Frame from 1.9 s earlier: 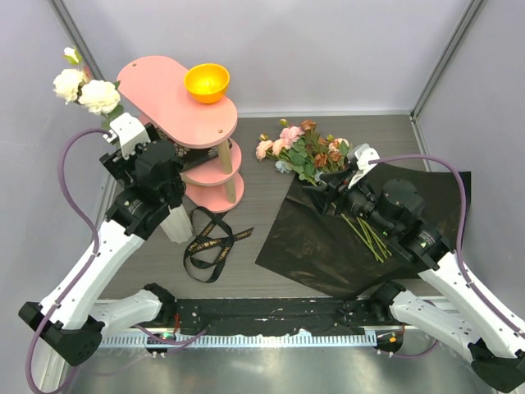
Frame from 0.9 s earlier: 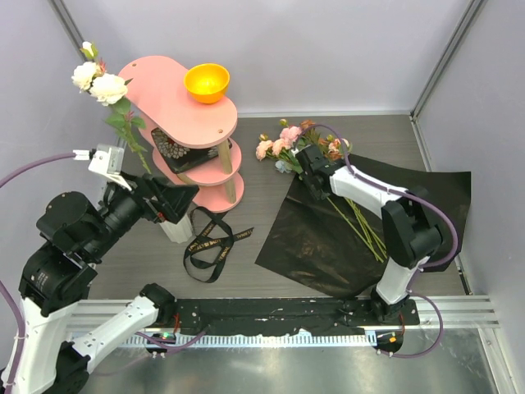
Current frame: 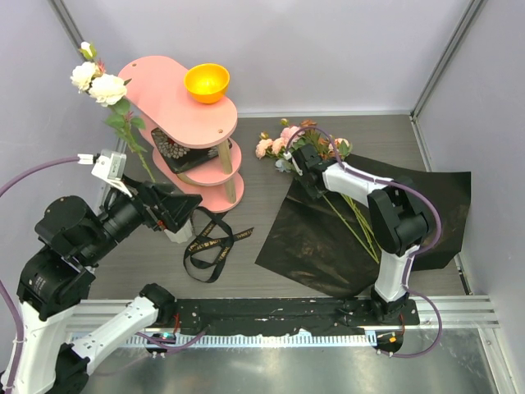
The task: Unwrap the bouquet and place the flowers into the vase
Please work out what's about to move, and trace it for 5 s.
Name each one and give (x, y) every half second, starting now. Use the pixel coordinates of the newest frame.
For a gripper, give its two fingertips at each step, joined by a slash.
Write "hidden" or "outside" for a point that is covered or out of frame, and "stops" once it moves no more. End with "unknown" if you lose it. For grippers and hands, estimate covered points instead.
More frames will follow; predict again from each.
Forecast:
long peach rose stem: (298, 170) (298, 170) (304, 136) (312, 92) (289, 94) (265, 98) (255, 99) (246, 100) (103, 76) (56, 60) (66, 57)
robot's left gripper: (175, 185)/(200, 195) (176, 186)/(201, 196) (176, 188)/(202, 197) (182, 186)/(207, 195) (241, 169)/(254, 176) (262, 168)/(272, 175) (269, 162)/(275, 167) (259, 160)/(259, 160) (130, 129)/(130, 129) (99, 106)/(99, 106) (92, 99)/(92, 99)
robot's right gripper: (319, 195)/(325, 190) (319, 194)/(324, 190) (319, 192)/(319, 192) (333, 145)/(333, 145) (295, 164)/(295, 164) (275, 181)/(275, 181) (274, 188)/(274, 188) (274, 190)/(280, 171) (289, 173)/(308, 160) stops

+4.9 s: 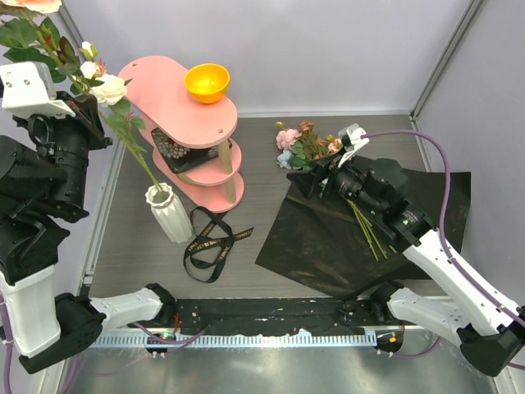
long peach rose stem: (53, 51) (96, 72) (137, 108) (162, 110) (176, 112) stops
pink rose stem: (311, 166) (311, 166) (311, 166) (311, 166) (311, 166) (311, 166) (309, 166) (308, 167) (311, 155) (306, 105) (292, 81)
robot's left gripper: (91, 96)/(91, 96) (118, 126)/(118, 126) (106, 152)/(136, 142) (112, 163)/(146, 159) (137, 172)/(169, 176) (141, 174)/(172, 179) (141, 174)/(171, 180) (142, 175)/(173, 181) (143, 175)/(174, 181) (187, 169)/(212, 180) (281, 176)/(296, 187)
robot's right gripper: (289, 174)/(309, 162) (288, 174)/(308, 163) (292, 173)/(313, 164) (332, 186)/(342, 183) (339, 188)/(347, 185) (341, 191)/(346, 189) (339, 193)/(344, 191) (336, 195)/(340, 193) (331, 187)/(331, 187) (330, 162)/(330, 162) (302, 172)/(302, 172)

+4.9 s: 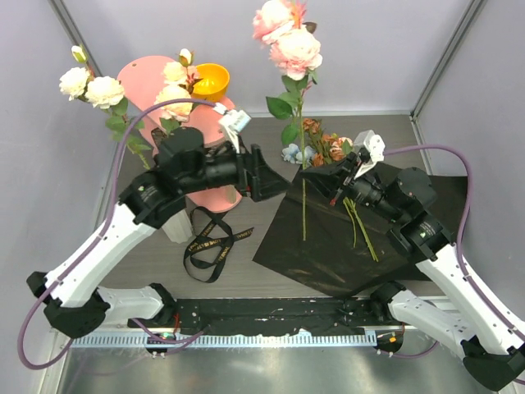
pink rose stem: (293, 80) (286, 87) (279, 93) (154, 106) (26, 118) (57, 75) (54, 72) (66, 92) (87, 115) (94, 118) (96, 115)
robot's left gripper: (278, 174)/(292, 185) (288, 163)/(299, 171) (292, 155)/(298, 159) (268, 159)/(268, 159) (86, 138)/(86, 138) (98, 120)/(98, 120) (93, 116)/(93, 116) (112, 135)/(112, 135) (101, 166)/(139, 153) (126, 167)/(158, 172) (157, 173)/(184, 187)
robot's right gripper: (303, 170)/(303, 170) (297, 184)/(297, 184) (297, 188)/(297, 187) (301, 181)/(320, 161) (308, 169)/(333, 155) (311, 169)/(337, 155) (311, 170)/(337, 156) (309, 168)/(335, 156) (332, 185)/(348, 182) (350, 196)/(360, 195) (348, 195)/(355, 194)

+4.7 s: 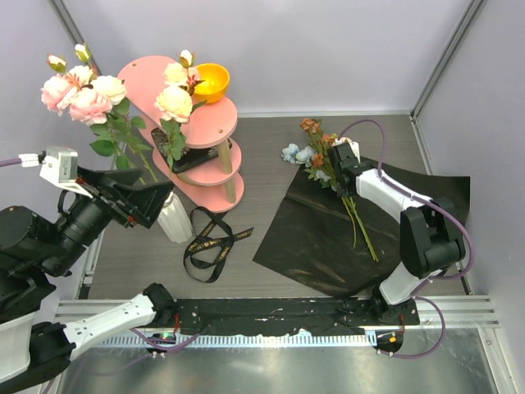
short peach rose stem: (347, 173) (347, 173) (357, 157) (323, 103) (274, 129) (228, 118) (104, 125) (73, 141) (105, 156) (124, 171) (123, 171)
robot's left gripper: (143, 170)/(172, 181) (159, 174)/(185, 189) (171, 173)/(198, 189) (210, 173)/(233, 190) (276, 173)/(293, 184) (278, 170)/(278, 170) (138, 146)/(138, 146) (100, 133)/(100, 133) (113, 150)/(136, 142) (92, 171)/(129, 157) (152, 164)/(184, 172)
robot's right gripper: (348, 194)/(356, 193) (349, 197)/(354, 196) (356, 185)/(357, 185) (328, 150)/(329, 149) (287, 188)/(287, 188) (280, 197)/(284, 179) (290, 174)/(308, 163) (290, 173)/(308, 163) (293, 172)/(312, 163) (327, 181)/(342, 181) (340, 200)/(347, 199)

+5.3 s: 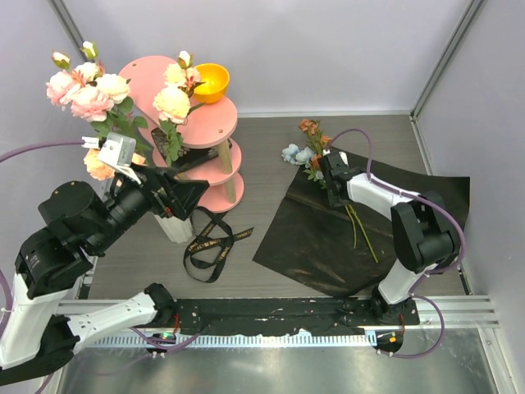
brown rose stem: (325, 161) (330, 155) (336, 149) (337, 112) (315, 95) (286, 103) (188, 95) (117, 89) (127, 87) (136, 88) (144, 103)
robot's left gripper: (178, 170)/(207, 181) (180, 172)/(209, 185) (183, 172)/(211, 186) (226, 168)/(250, 184) (271, 165)/(290, 178) (284, 169)/(290, 174) (220, 157)/(220, 157) (128, 147)/(128, 147) (148, 141)/(148, 141) (154, 140)/(154, 140) (130, 159)/(164, 145)
robot's right gripper: (340, 203)/(345, 202) (344, 202)/(349, 201) (345, 200)/(345, 200) (331, 153)/(331, 153) (288, 181)/(288, 181) (280, 196)/(280, 196) (295, 175)/(316, 168) (298, 175)/(322, 170) (300, 175)/(324, 170) (301, 176)/(325, 171) (309, 172)/(335, 171)

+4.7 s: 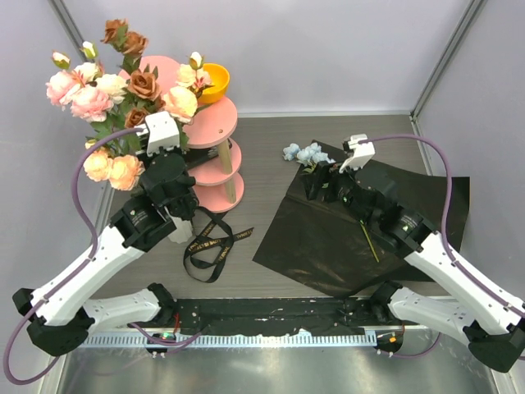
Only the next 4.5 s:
brown rose stem: (141, 90) (146, 116) (152, 142) (155, 158) stops
light blue flower stem: (322, 173) (324, 173) (326, 173) (319, 156) (300, 111) (269, 114) (237, 131) (140, 125) (98, 127) (127, 144)
robot's left gripper: (148, 146)/(153, 144) (122, 162)/(160, 146) (130, 161)/(162, 160) (158, 165)/(188, 173) (203, 160)/(229, 172) (261, 164)/(282, 175) (266, 163)/(267, 164) (180, 156)/(182, 157) (117, 145)/(120, 146) (147, 157)/(150, 158)
robot's right gripper: (302, 176)/(327, 172) (330, 183)/(355, 186) (342, 202)/(358, 202) (346, 198)/(349, 198) (315, 153)/(317, 152) (284, 183)/(285, 181) (271, 200)/(272, 191) (281, 190)/(296, 174) (278, 191)/(294, 177) (276, 191)/(292, 177)

